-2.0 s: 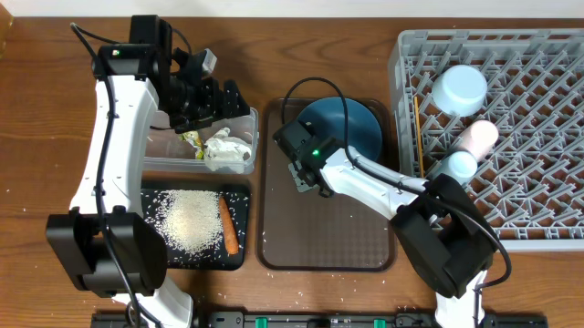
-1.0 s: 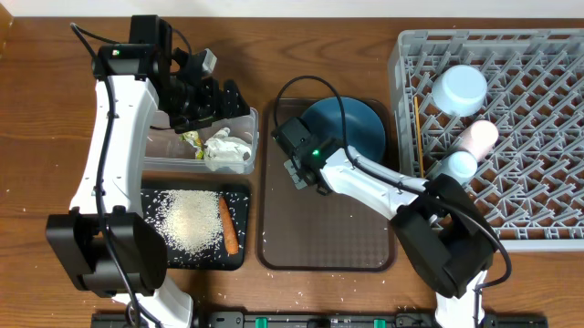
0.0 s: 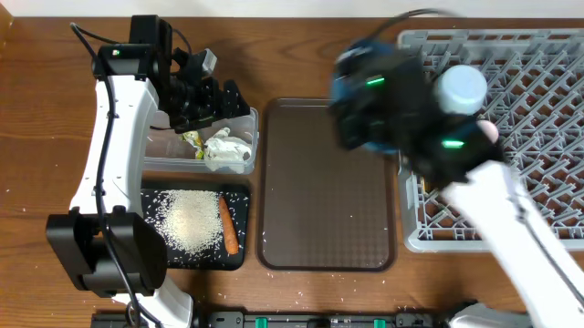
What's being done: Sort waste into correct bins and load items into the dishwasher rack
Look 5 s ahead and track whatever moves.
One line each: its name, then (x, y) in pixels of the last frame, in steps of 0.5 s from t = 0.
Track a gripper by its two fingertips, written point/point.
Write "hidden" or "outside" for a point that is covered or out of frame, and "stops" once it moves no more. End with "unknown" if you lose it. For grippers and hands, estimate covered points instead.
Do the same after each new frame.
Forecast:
dark blue bowl: (367, 96) (452, 84) (537, 73) (545, 92) (549, 109) (550, 123) (551, 137) (552, 143) stops
robot's right gripper: (337, 106)/(337, 106) (490, 64)/(490, 64) (540, 67)/(540, 67) (554, 82)/(554, 82) (577, 110)/(576, 114) (577, 172)/(576, 180) (555, 156)/(555, 173) (466, 118)/(508, 137) (445, 122)/(492, 133) (446, 122)/(493, 133) (461, 114)/(513, 126)

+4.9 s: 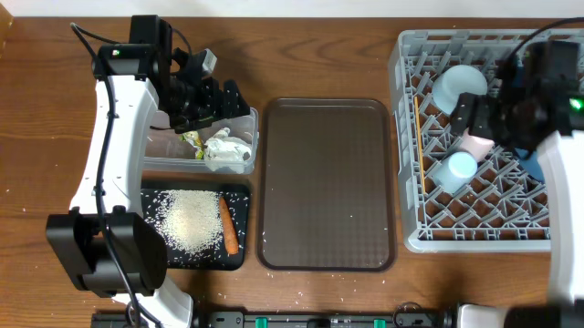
robot's right gripper: (453, 118)/(502, 129) (485, 140)/(552, 145) (498, 191)/(573, 189) (492, 251)/(565, 247) (466, 198)/(526, 193) (437, 179)/(487, 174) (419, 189)/(467, 185) stops

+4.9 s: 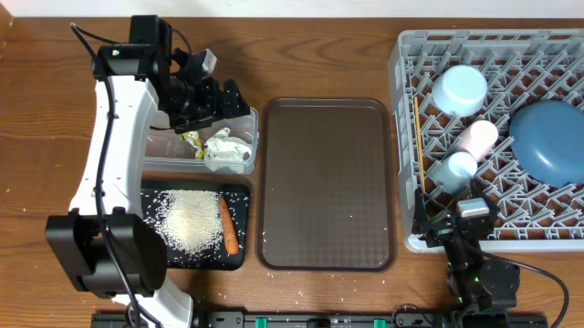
robot's left gripper: (211, 122)/(247, 110) (193, 111)/(237, 108) (172, 132)/(225, 143) (176, 207)/(229, 226) (189, 197)/(237, 218) (192, 178)/(239, 202) (195, 177)/(240, 197) (173, 183)/(219, 187) (163, 186)/(210, 186) (159, 187)/(205, 185) (158, 187)/(205, 185)

